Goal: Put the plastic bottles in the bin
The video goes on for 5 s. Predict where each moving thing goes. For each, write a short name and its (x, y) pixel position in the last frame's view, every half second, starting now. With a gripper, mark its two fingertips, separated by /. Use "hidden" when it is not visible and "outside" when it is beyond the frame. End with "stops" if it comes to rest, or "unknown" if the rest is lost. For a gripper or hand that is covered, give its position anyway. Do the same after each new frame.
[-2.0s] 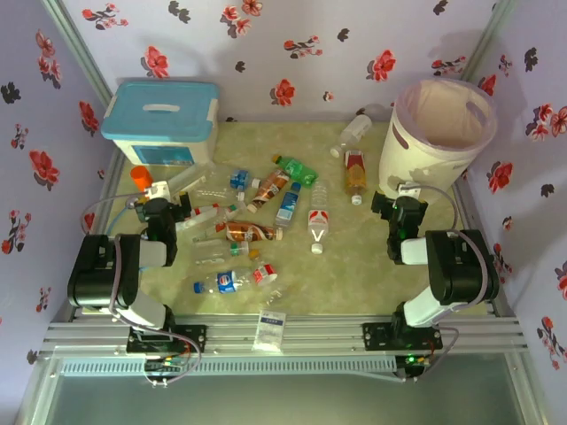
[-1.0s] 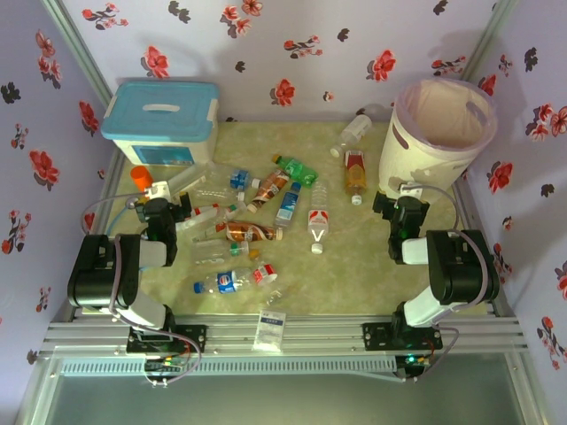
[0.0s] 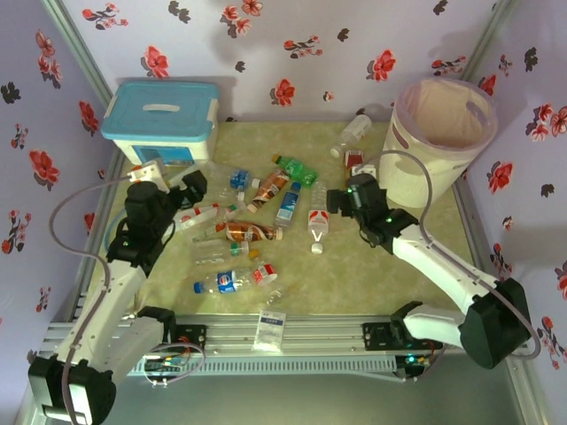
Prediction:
clear bottle with red and white label: (318, 217) (318, 217) (320, 216) (351, 170) (383, 123) (429, 91) (450, 91) (447, 104) (442, 115) hidden hidden
white bin with pink liner: (435, 142) (435, 142) (435, 142) (435, 142) (435, 142) (435, 142) (435, 142) (435, 142) (433, 147) (430, 157) (429, 159)
robot's left gripper: (169, 182)/(197, 172) (196, 198)/(220, 186) (197, 203)/(220, 192) (198, 205)/(221, 193) (199, 207)/(222, 195) (199, 208)/(222, 195) (199, 208)/(222, 195) (199, 207)/(222, 195) (198, 208)/(222, 195) (196, 211)/(222, 200) (161, 219)/(190, 206)
robot's right gripper: (336, 193)/(369, 193) (309, 212)/(334, 210) (313, 216)/(337, 215) (317, 214)/(334, 212) (325, 150)/(344, 146) (424, 85)/(447, 89) (446, 94)/(466, 98) (437, 115)/(454, 118) (419, 139)/(435, 141) (411, 150)/(429, 153) (401, 162)/(426, 165)

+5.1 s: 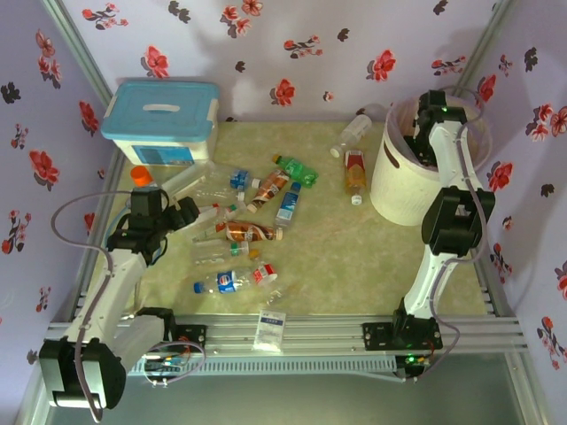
amber tea bottle with red label: (355, 175) (355, 175) (355, 175) (355, 175) (355, 175) (354, 175) (349, 176) (343, 176) (342, 167) (343, 145) (344, 123)
robot's left gripper: (159, 220)/(188, 206) (164, 222)/(193, 210) (175, 219)/(204, 209) (176, 218)/(205, 208) (175, 219)/(205, 208) (178, 220)/(207, 211) stops
robot's right gripper: (400, 161)/(427, 164) (412, 145)/(448, 149) (399, 126)/(442, 126) (309, 154)/(341, 139) (326, 171)/(353, 160) (332, 178)/(358, 169) (336, 179)/(362, 172) (330, 186)/(354, 180) (330, 184)/(350, 179) (332, 175)/(349, 172) (332, 135)/(353, 130)

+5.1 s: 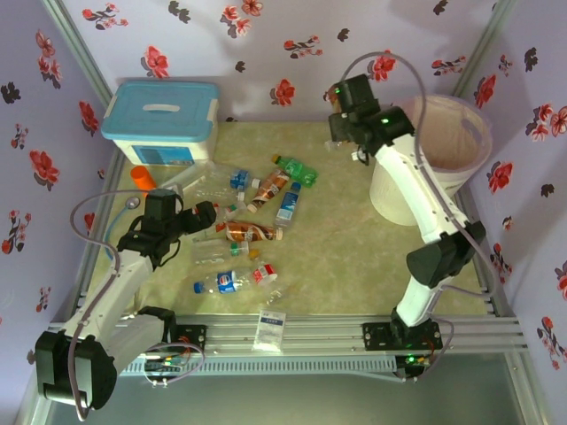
amber tea bottle with red label: (344, 119) (382, 128) (421, 136) hidden hidden hidden hidden hidden hidden hidden hidden
robot's right gripper: (341, 126)/(362, 122) (420, 117)/(443, 119) (421, 144)/(441, 148) (405, 166)/(424, 170) (396, 175)/(424, 180) (407, 152)/(440, 158) (410, 121)/(451, 126) (336, 111)/(376, 107) (306, 120)/(337, 122) (331, 119)/(354, 134) (333, 129)/(351, 146)

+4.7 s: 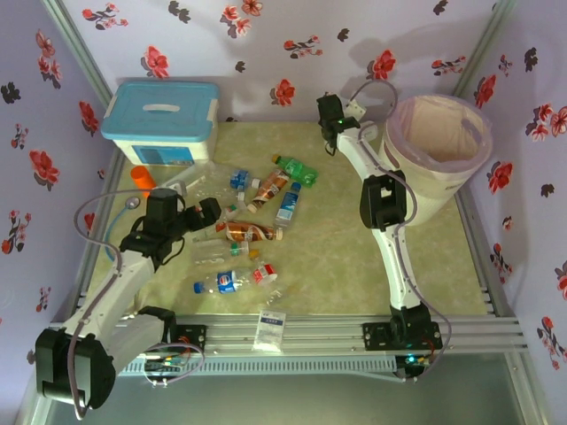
clear bottle with white label: (353, 136) (349, 133) (340, 128) (330, 107) (345, 83) (406, 88) (450, 107) (443, 127) (435, 139) hidden hidden
robot's right gripper: (334, 121)/(355, 138) (333, 133)/(348, 147) (329, 144)/(344, 151) (313, 117)/(331, 120) (323, 101)/(343, 100) (387, 96)/(411, 98) (433, 120)/(456, 126) (419, 144)/(438, 151) (408, 163)/(426, 170) (404, 171)/(425, 178) (390, 175)/(419, 182)

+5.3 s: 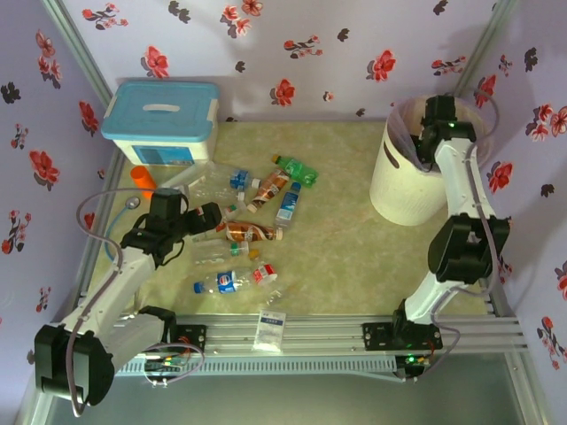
small bottle with blue label and cap: (288, 205) (288, 205) (288, 205) (288, 205) (288, 205) (288, 205) (288, 205) (288, 206) (291, 194) (296, 173) (299, 156)
robot's right gripper: (400, 155)/(432, 163) (410, 134)/(448, 142) (398, 139)/(436, 145) (404, 132)/(444, 137) (381, 123)/(421, 124) (300, 157)/(335, 147) (278, 201)/(310, 198) (276, 214)/(303, 212) (281, 215)/(301, 213) (286, 202)/(304, 199) (303, 142)/(322, 138)

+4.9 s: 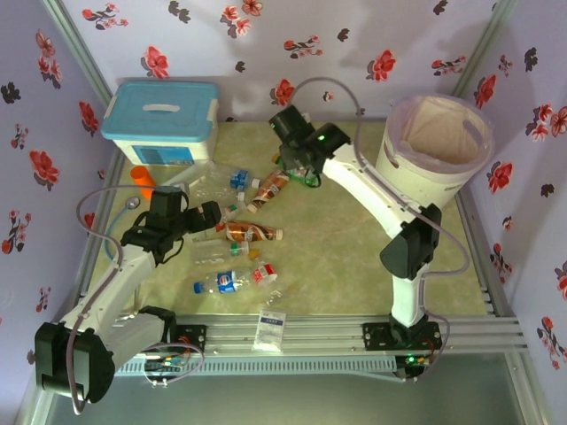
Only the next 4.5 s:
robot's right gripper: (293, 157)/(311, 153) (394, 99)/(415, 101) (438, 123)/(458, 128) (424, 142)/(443, 147) (418, 145)/(447, 152) (423, 120)/(461, 130) (342, 143)/(380, 138) (308, 186)/(336, 175) (301, 178)/(322, 166) (293, 188)/(311, 176)

